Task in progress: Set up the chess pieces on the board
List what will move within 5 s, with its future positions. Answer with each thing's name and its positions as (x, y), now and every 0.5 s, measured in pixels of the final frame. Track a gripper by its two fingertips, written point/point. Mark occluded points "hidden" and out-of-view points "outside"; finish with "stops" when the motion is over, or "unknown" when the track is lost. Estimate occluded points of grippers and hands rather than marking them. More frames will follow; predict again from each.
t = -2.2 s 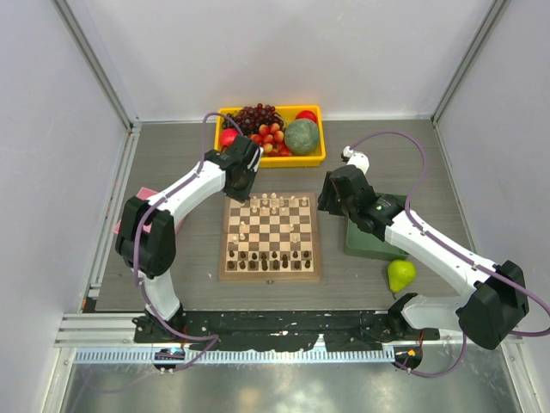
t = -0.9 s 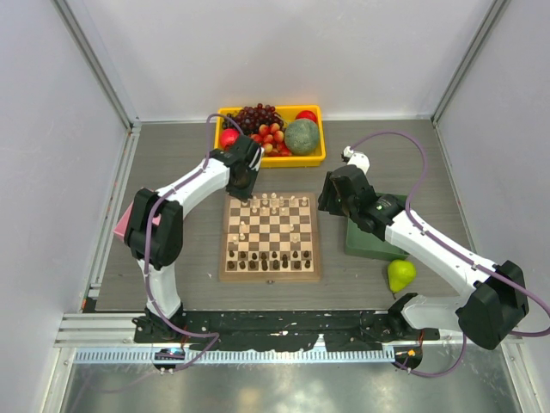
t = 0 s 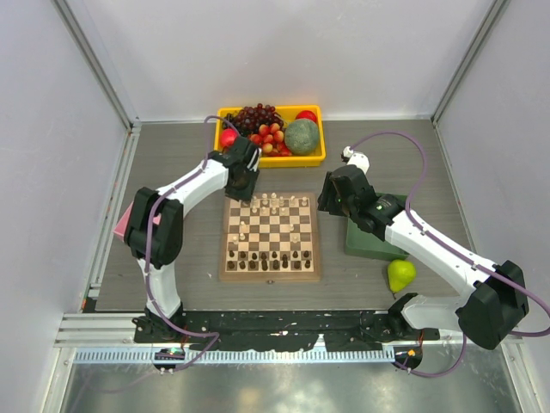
robot's left gripper: (240, 199)/(248, 201) (226, 190)/(245, 194) (208, 195)/(238, 199) (196, 189)/(227, 189) (193, 197)/(225, 198) (211, 219)/(240, 224) (220, 231)/(240, 236) (227, 234)/(241, 237) (230, 236)/(239, 238) (233, 237)/(238, 238) (232, 236)/(235, 237)
robot's right gripper: (320, 199)/(334, 202) (318, 199)/(336, 202) (315, 195)/(344, 200) (314, 181)/(342, 186) (310, 180)/(336, 186) (309, 191)/(337, 196) (307, 196)/(334, 200) stops

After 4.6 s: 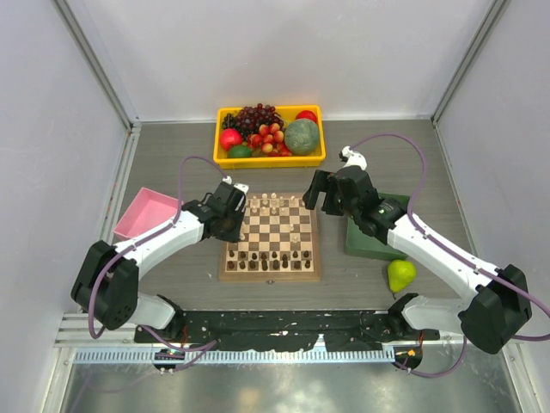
robot's left gripper: (234, 237)/(237, 238) (231, 233)/(234, 234) (226, 204)/(230, 205) (230, 203)/(233, 203) (233, 199)/(237, 200) (234, 200)/(237, 201) (234, 199)/(237, 200) (234, 198)/(238, 199) (230, 200)/(240, 202) (217, 191)/(231, 193) (192, 209)/(219, 212)
robot's right gripper: (305, 197)/(332, 201) (304, 199)/(332, 202) (305, 199)/(332, 203) (305, 200)/(332, 203) (305, 200)/(333, 203) (306, 200)/(333, 203) (306, 200)/(333, 203) (305, 201)/(332, 204) (305, 201)/(332, 205) (302, 203)/(329, 205) (292, 212)/(310, 211)

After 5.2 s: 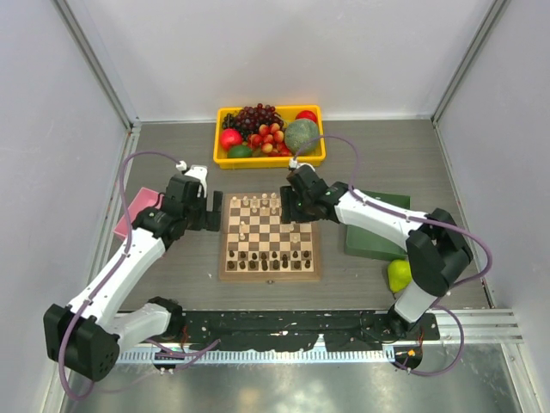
robot's right gripper: (283, 220)/(299, 218) (285, 225)/(296, 223) (290, 225)/(294, 224) (291, 223)/(295, 223) (296, 215)/(300, 214) (294, 210)/(297, 209) (294, 207)/(297, 207) (292, 207)/(297, 206) (289, 207)/(301, 205) (287, 225)/(300, 223) (291, 236)/(300, 234)

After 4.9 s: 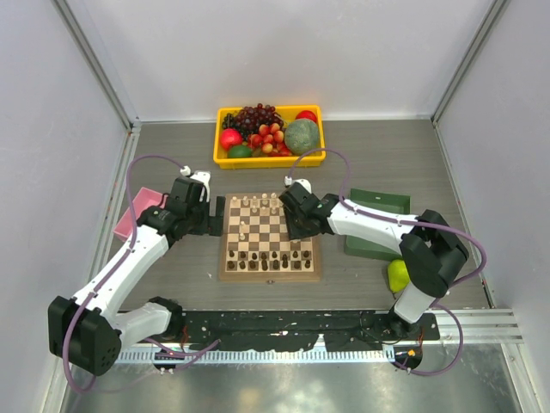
white chess pawn: (295, 239) (295, 239) hidden hidden hidden hidden hidden hidden hidden (304, 211) (304, 211)
robot's left gripper: (190, 224)/(220, 227) (190, 224)/(220, 227) (190, 224)/(220, 227) (191, 224)/(221, 228) (190, 225)/(221, 228) (191, 225)/(221, 228) (191, 225)/(221, 228) (192, 225)/(222, 229) (204, 222)/(230, 226) (226, 223)/(243, 227) (234, 222)/(245, 224)
robot's right gripper: (291, 235)/(301, 233) (291, 237)/(299, 236) (295, 236)/(299, 235) (303, 211)/(307, 211) (304, 209)/(307, 209) (303, 208)/(307, 208) (302, 210)/(309, 209) (304, 207)/(315, 206) (307, 213)/(319, 213) stops

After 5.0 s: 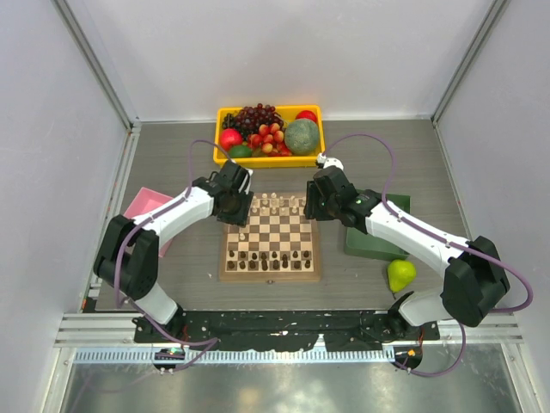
white chess pawn: (242, 225) (242, 225) (242, 225) hidden hidden hidden hidden hidden hidden (245, 211) hidden
robot's left gripper: (235, 222)/(245, 225) (238, 220)/(245, 222) (243, 222)/(245, 223) (245, 209)/(247, 210) (244, 210)/(246, 211) (244, 210)/(246, 211) (244, 209)/(247, 210) (242, 212)/(248, 213) (237, 212)/(246, 214) (230, 234)/(241, 236) (231, 230)/(243, 232)

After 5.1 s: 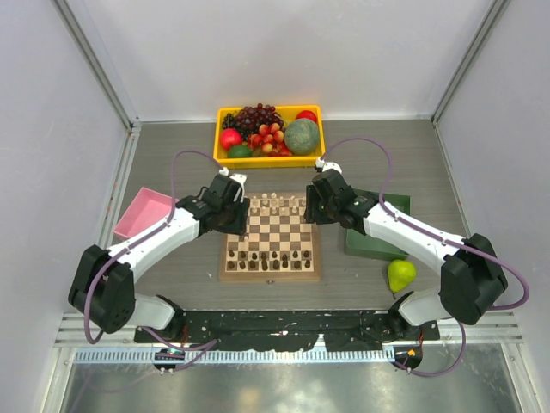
white chess pawn: (242, 237) hidden hidden hidden hidden (235, 212) stops
robot's left gripper: (233, 227)/(246, 230) (241, 237)/(250, 239) (246, 236)/(247, 236) (238, 217)/(238, 217) (235, 214)/(235, 214) (234, 211)/(234, 211) (234, 210)/(234, 210) (234, 208)/(235, 208) (231, 208)/(238, 209) (219, 202)/(240, 205) (182, 201)/(214, 199)
robot's right gripper: (306, 216)/(317, 215) (305, 216)/(317, 215) (305, 216)/(317, 215) (305, 216)/(317, 215) (305, 216)/(317, 215) (305, 216)/(317, 215) (305, 216)/(317, 215) (305, 217)/(316, 216) (305, 217)/(316, 216) (306, 216)/(318, 215) (327, 192)/(357, 194)

